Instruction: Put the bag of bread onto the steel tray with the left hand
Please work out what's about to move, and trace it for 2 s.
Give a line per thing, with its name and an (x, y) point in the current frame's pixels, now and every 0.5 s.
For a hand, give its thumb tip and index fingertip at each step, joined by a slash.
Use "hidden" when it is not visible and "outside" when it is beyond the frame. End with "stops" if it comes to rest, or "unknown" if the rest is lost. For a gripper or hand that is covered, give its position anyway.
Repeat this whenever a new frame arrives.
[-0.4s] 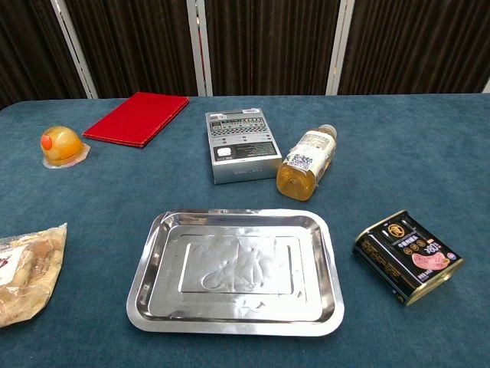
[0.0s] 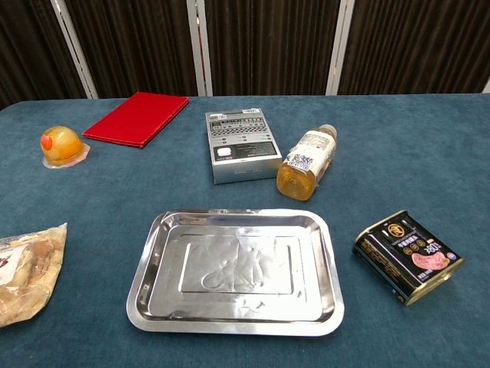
clear bag of bread: (23, 274) (21, 274) (30, 235) (117, 202) (182, 262)
left robot hand: outside (0, 287)/(31, 209) (22, 242)/(26, 184) (111, 204)/(121, 151) (112, 211)/(135, 116)

